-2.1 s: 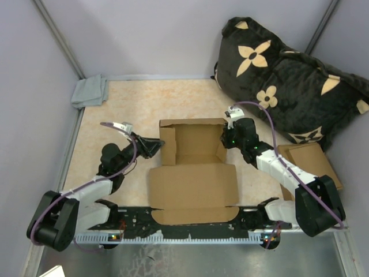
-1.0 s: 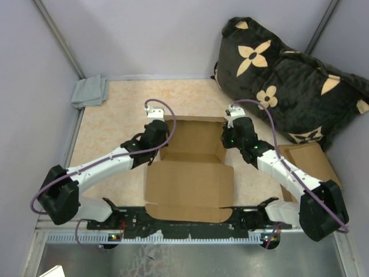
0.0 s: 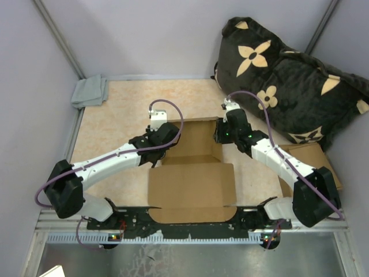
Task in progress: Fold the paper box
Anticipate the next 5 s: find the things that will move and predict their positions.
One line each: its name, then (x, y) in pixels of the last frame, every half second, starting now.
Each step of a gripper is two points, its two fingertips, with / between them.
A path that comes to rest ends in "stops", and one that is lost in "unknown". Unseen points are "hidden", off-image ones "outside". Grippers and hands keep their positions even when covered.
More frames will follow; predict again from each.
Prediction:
brown cardboard box: (192, 173) (190, 174) (190, 173) (192, 172) (190, 173) (190, 167) (190, 166) (190, 166) (190, 166) (177, 157) (167, 137)
robot's left gripper: (155, 140)/(160, 139) (158, 140)/(158, 140) (158, 139)/(158, 139) (158, 138)/(158, 138) (157, 139)/(157, 139) (146, 138)/(157, 138) (140, 140)/(151, 139) (140, 142)/(152, 142) (140, 144)/(151, 143) (140, 146)/(152, 146) (147, 146)/(158, 146)
robot's right gripper: (214, 136)/(220, 135) (214, 144)/(220, 144) (218, 146)/(218, 146) (218, 144)/(219, 144) (212, 149)/(221, 148) (219, 134)/(229, 133) (198, 111)/(207, 107) (185, 123)/(192, 115) (179, 120)/(185, 112) (185, 117)/(188, 114) (208, 137)/(213, 137)

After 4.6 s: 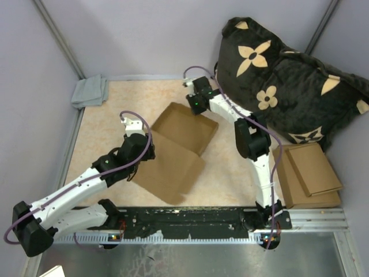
brown cardboard box: (172, 154) (164, 131) (147, 156) (137, 172) (141, 164) (166, 132) (175, 149) (176, 151) (181, 143) stops
robot's left gripper: (142, 146)/(153, 146) (148, 146)/(159, 146) (146, 151)/(158, 150) (136, 148)/(147, 145) (134, 150)/(145, 147) (140, 152)/(152, 149) (137, 148)/(148, 145) (141, 159)/(150, 157) (145, 158)/(154, 157) (147, 154)/(155, 153) (153, 152)/(153, 152)
robot's right gripper: (193, 113)/(195, 112) (193, 157)/(200, 155) (188, 156)/(202, 150) (164, 138)/(173, 129) (164, 144)/(168, 141) (201, 145)/(202, 145) (203, 160)/(220, 158) (204, 150)/(207, 149) (212, 152)/(213, 152) (209, 150)/(215, 150) (211, 146)/(211, 146)

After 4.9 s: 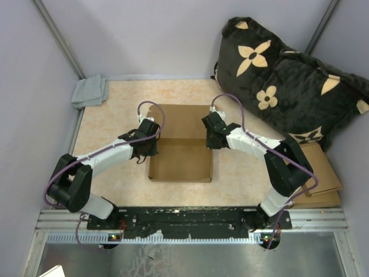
brown cardboard box: (181, 143) (181, 141) (182, 140) (182, 140) (182, 140) (182, 140) (182, 140) (181, 141) (180, 142) (180, 139) (184, 135)
robot's left gripper: (153, 152)/(153, 152) (154, 151)/(154, 151) (148, 149)/(155, 148) (128, 128)/(142, 124) (128, 130)/(140, 125) (136, 126)/(147, 121) (145, 126)/(153, 123) (150, 123)/(155, 121) (153, 122)/(153, 122) (150, 119)/(150, 119) (150, 113)/(151, 113)
robot's right gripper: (211, 146)/(211, 146) (210, 145)/(210, 145) (204, 145)/(222, 144) (197, 113)/(214, 112) (215, 115)/(226, 118) (212, 121)/(226, 126) (211, 124)/(216, 125) (204, 119)/(209, 120) (207, 124)/(211, 125) (209, 119)/(214, 119) (212, 112)/(212, 112)

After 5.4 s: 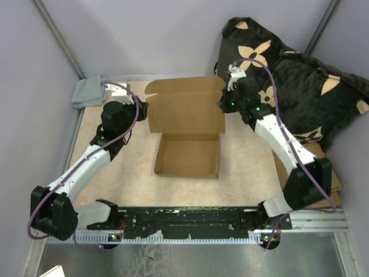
brown cardboard box: (186, 124) (183, 126) (183, 128) (183, 127) (182, 130) (182, 124) (183, 116) (185, 122) (183, 127) (183, 135) (182, 126)
robot's left gripper: (140, 103)/(147, 103) (139, 98)/(152, 101) (139, 97)/(153, 100) (152, 102)/(152, 102) (151, 106)/(151, 106) (149, 106)/(149, 106) (151, 98)/(151, 98) (152, 105)/(152, 105) (151, 110)/(151, 110) (151, 119)/(151, 119) (151, 115)/(151, 115)
robot's right gripper: (220, 103)/(220, 103) (218, 110)/(218, 110) (217, 111)/(217, 111) (215, 109)/(217, 108) (213, 111)/(217, 109) (215, 111)/(216, 111) (215, 97)/(215, 97) (213, 99)/(213, 99) (212, 104)/(212, 104) (215, 115)/(215, 115) (212, 108)/(212, 108)

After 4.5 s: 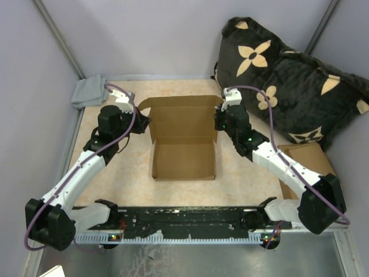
brown cardboard box: (183, 136) (182, 126) (181, 124) (180, 131) (179, 136) (178, 136) (177, 137) (181, 143) (184, 148) stops
robot's left gripper: (151, 119)/(151, 119) (151, 114)/(151, 114) (151, 105)/(151, 105) (149, 120)/(149, 120) (151, 127)/(152, 127) (151, 127)/(152, 127) (151, 130)/(152, 130) (145, 139)/(151, 140) (136, 153)/(141, 153) (145, 154)/(152, 152) (154, 155)/(161, 154)
robot's right gripper: (215, 115)/(215, 115) (212, 107)/(212, 107) (208, 98)/(209, 98) (210, 113)/(210, 113) (207, 117)/(208, 117) (204, 115)/(204, 115) (201, 119)/(202, 119) (210, 144)/(218, 143) (225, 157)/(234, 156) (210, 150)/(229, 150) (205, 139)/(219, 140)

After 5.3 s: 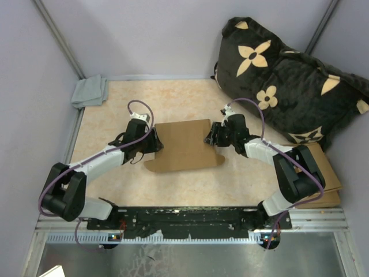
brown cardboard box: (184, 146) (187, 138) stops
robot's left gripper: (156, 147)/(163, 146) (152, 130)/(163, 129) (150, 148)/(161, 147) (149, 150)/(162, 149) (151, 152)/(164, 152) (154, 153)/(165, 154) (156, 153)/(167, 154) (152, 154)/(165, 155) (153, 155)/(166, 156) (157, 155)/(168, 156) (157, 158)/(166, 159)
robot's right gripper: (204, 140)/(212, 141) (208, 128)/(223, 129) (212, 141)/(226, 142) (211, 156)/(229, 157) (207, 156)/(225, 156) (204, 159)/(221, 157) (202, 160)/(219, 158) (203, 157)/(220, 155) (201, 157)/(217, 155) (199, 157)/(215, 155) (203, 159)/(215, 158)

